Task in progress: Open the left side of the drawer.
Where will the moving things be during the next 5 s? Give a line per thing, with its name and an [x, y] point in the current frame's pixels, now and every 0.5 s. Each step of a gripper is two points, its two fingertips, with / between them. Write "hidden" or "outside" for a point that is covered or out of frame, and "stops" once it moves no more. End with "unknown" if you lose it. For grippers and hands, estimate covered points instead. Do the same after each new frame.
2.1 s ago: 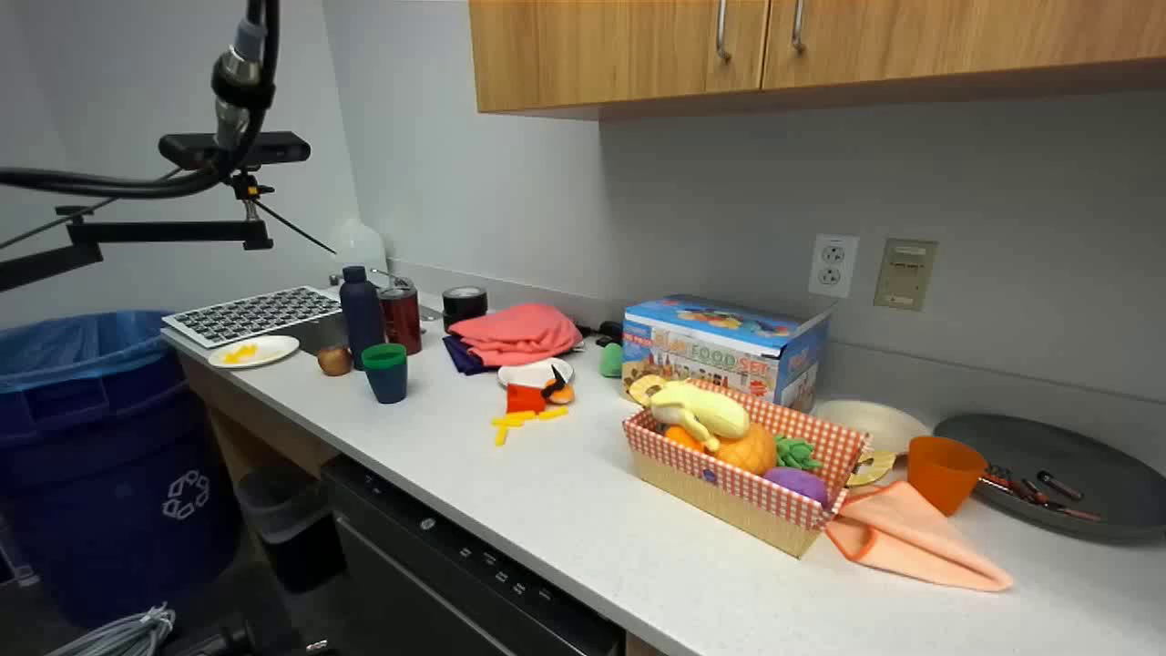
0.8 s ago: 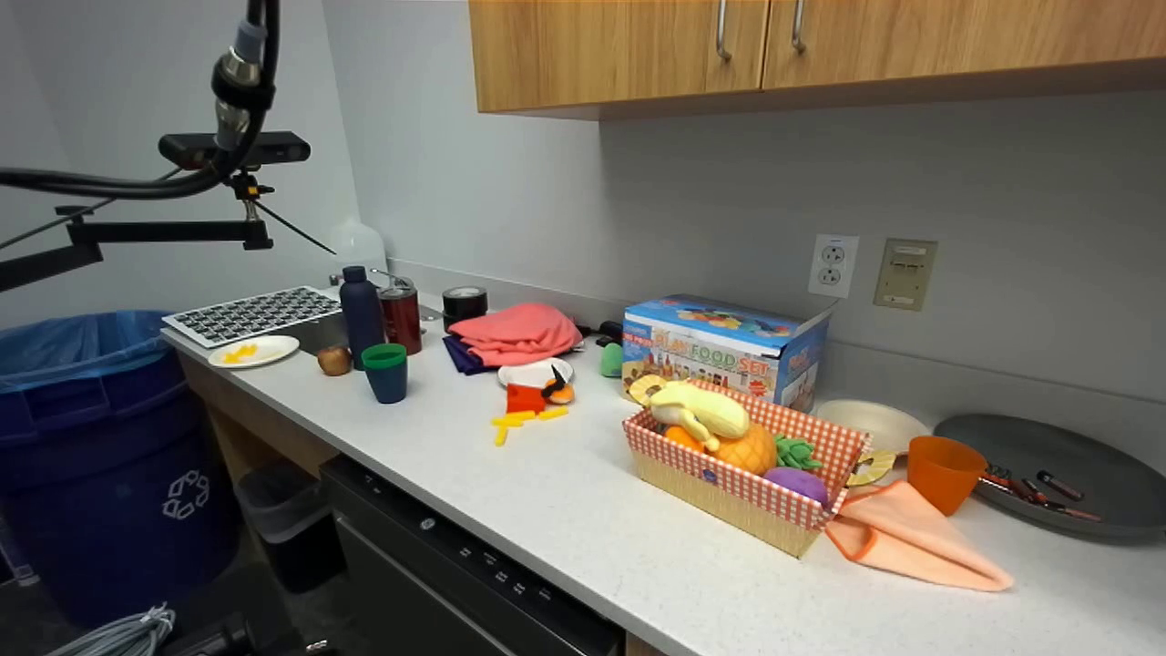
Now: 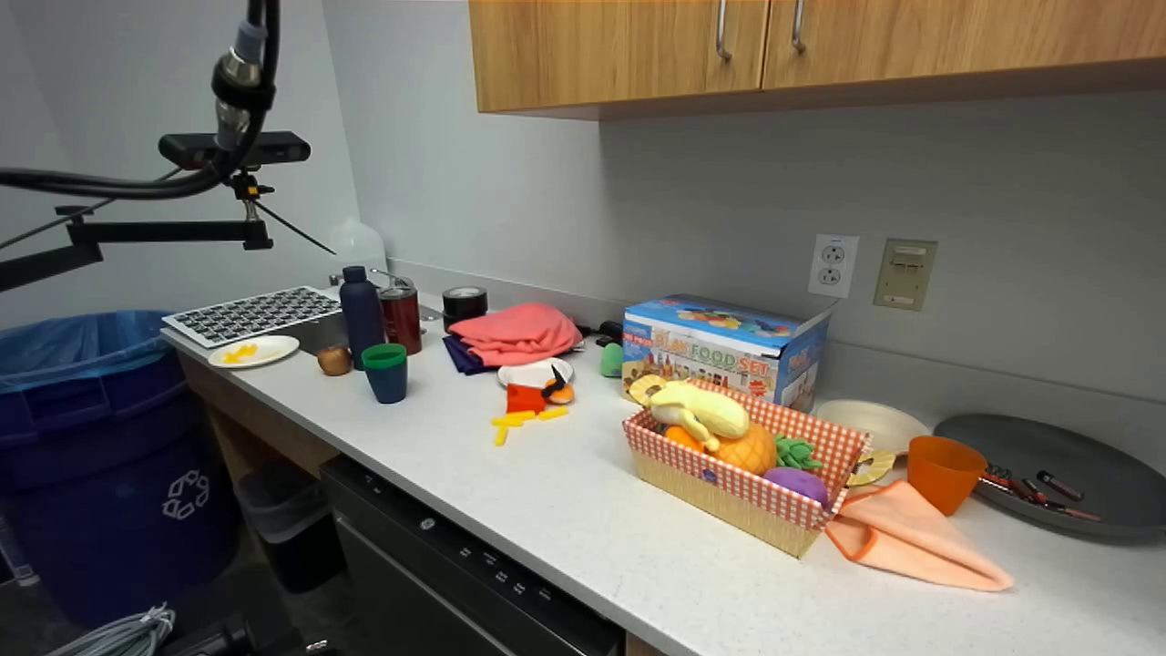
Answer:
robot gripper: outside outside [643, 26]/[707, 40] [661, 24]/[729, 30] [682, 19]/[754, 18] [712, 2]/[780, 0] outside [641, 26]/[704, 48] [599, 18]/[663, 40] [599, 29]/[667, 38] [599, 29]/[667, 38]

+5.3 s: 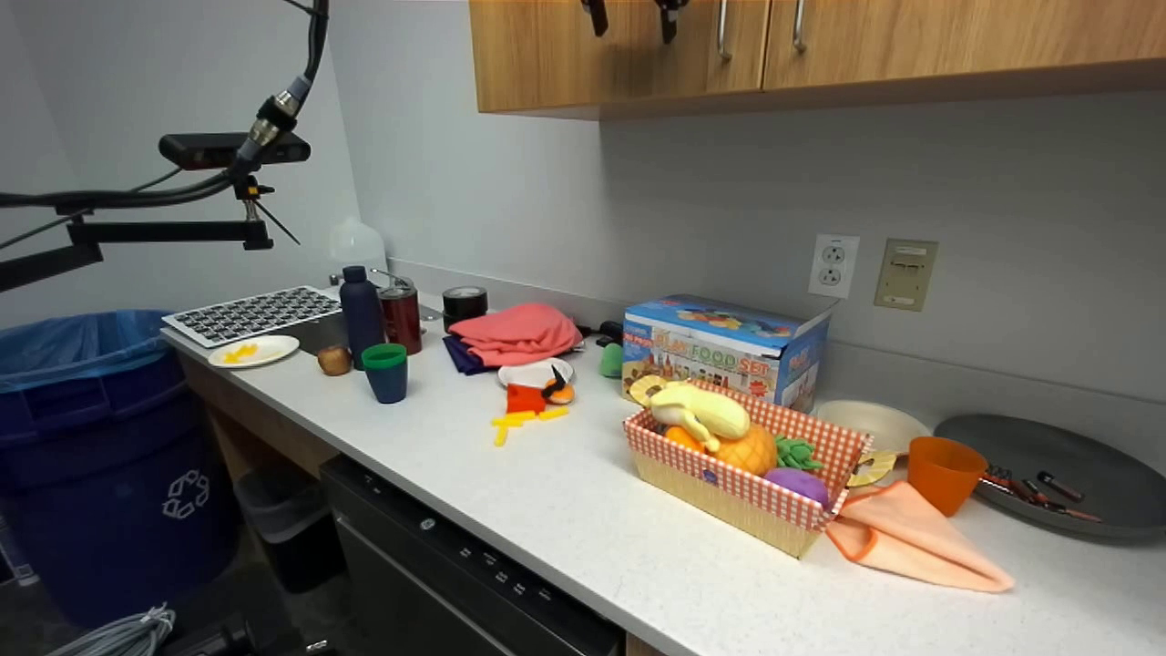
wooden cabinet door with metal handle: [618, 49] [618, 49] [618, 49] [618, 49] [618, 49] [618, 49] [617, 49] [612, 49] [594, 49] [537, 47] [492, 46]
robot gripper: [599, 29]/[667, 38] [594, 31]/[662, 38] [601, 5]/[665, 0] outside [683, 13]/[738, 0] [689, 16]/[738, 9] [707, 16]/[733, 16] [712, 13]/[723, 15] [689, 5]/[698, 7] outside outside

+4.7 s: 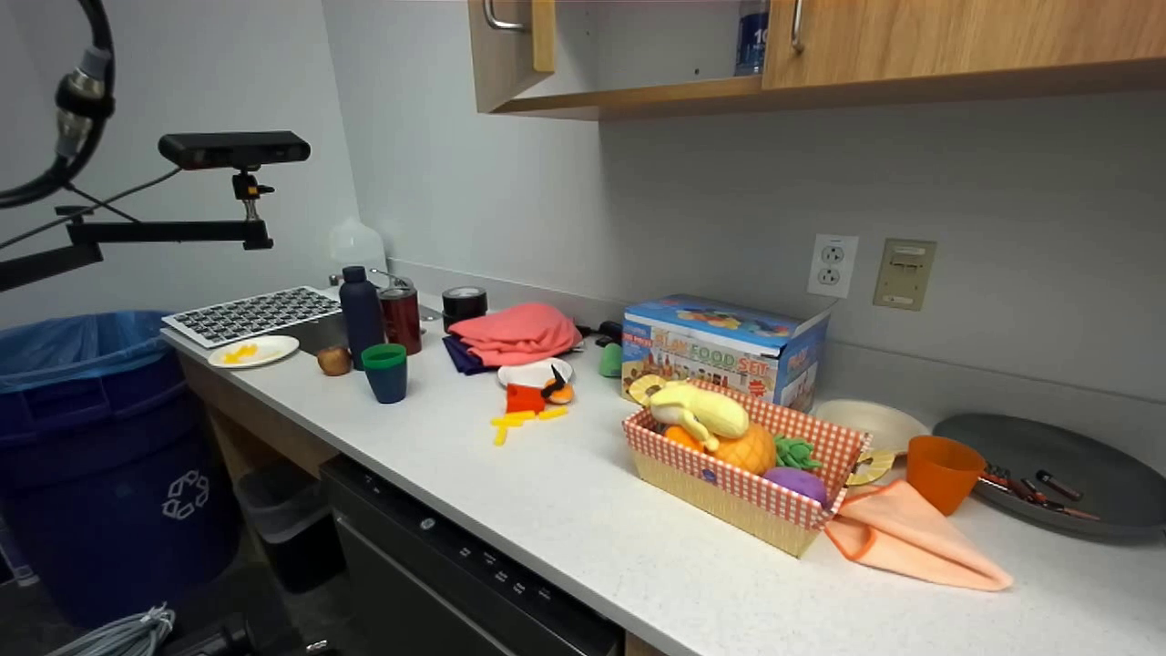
wooden cabinet door with metal handle: [510, 46] [476, 46] [459, 44] stops
robot gripper: outside outside [372, 22]/[395, 18] [272, 76]/[311, 74] [275, 89]/[321, 55] [290, 88]/[326, 39] [310, 103]/[347, 55] [317, 87]/[345, 58] [318, 43]/[330, 41] [409, 10]/[419, 6] [423, 13]/[434, 8]

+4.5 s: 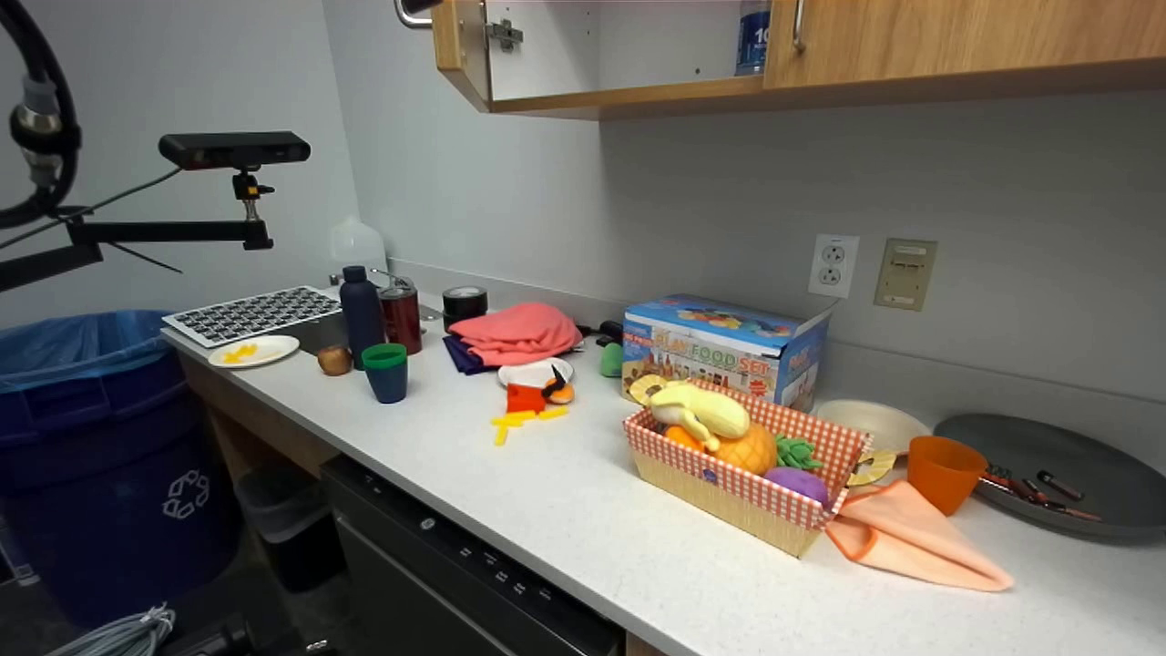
wooden cabinet door with metal handle: [463, 44] [463, 44] [463, 44] [463, 44] [463, 44] [462, 44] [457, 44] [463, 45] [430, 46] [379, 48] [328, 49]
robot gripper: [415, 7]/[425, 4] [423, 13]/[434, 9] [436, 17]/[449, 12] [483, 9]/[494, 3] [492, 7]/[503, 2] outside [559, 82]/[612, 104] [594, 120]/[646, 156] [538, 136]/[591, 167] [439, 141]/[491, 158] [339, 146]/[392, 149]

